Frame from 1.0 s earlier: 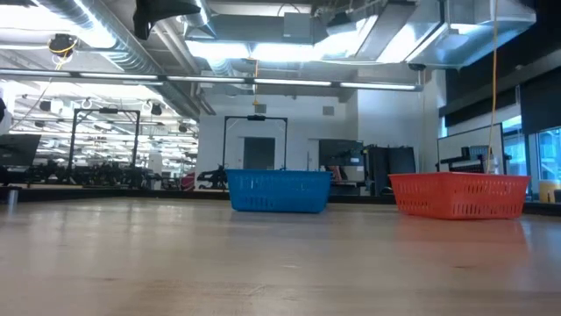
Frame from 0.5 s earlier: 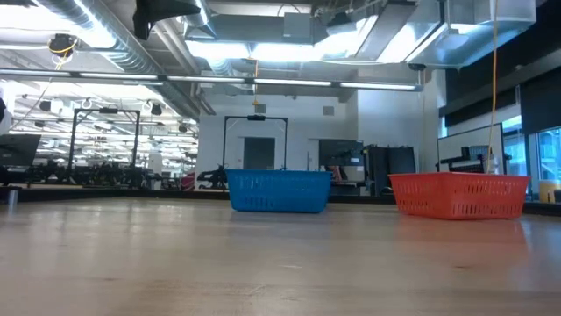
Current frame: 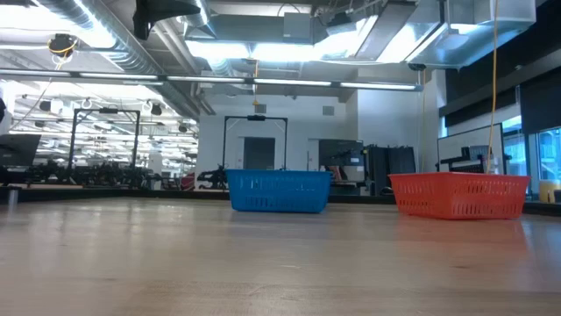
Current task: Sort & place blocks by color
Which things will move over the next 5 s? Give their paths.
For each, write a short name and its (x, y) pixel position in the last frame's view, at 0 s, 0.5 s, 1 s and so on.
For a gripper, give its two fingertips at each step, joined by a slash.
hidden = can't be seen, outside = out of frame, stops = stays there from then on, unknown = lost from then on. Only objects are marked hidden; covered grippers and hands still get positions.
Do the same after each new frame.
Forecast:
tan wooden block: hidden hidden hidden (469, 117) (468, 157) hidden hidden hidden hidden hidden hidden
robot's left gripper: (201, 9)/outside (201, 9)/outside (201, 10)/outside (202, 6)/outside (203, 4)/outside (198, 1)/outside (177, 14)/(177, 12) (158, 69)/(158, 69) (157, 74)/(157, 72) stops
robot's right gripper: outside outside outside (450, 112)/(463, 116) (445, 166)/(461, 167) (385, 80)/(415, 103) outside outside outside (463, 20)/(463, 20) (454, 73)/(453, 75)

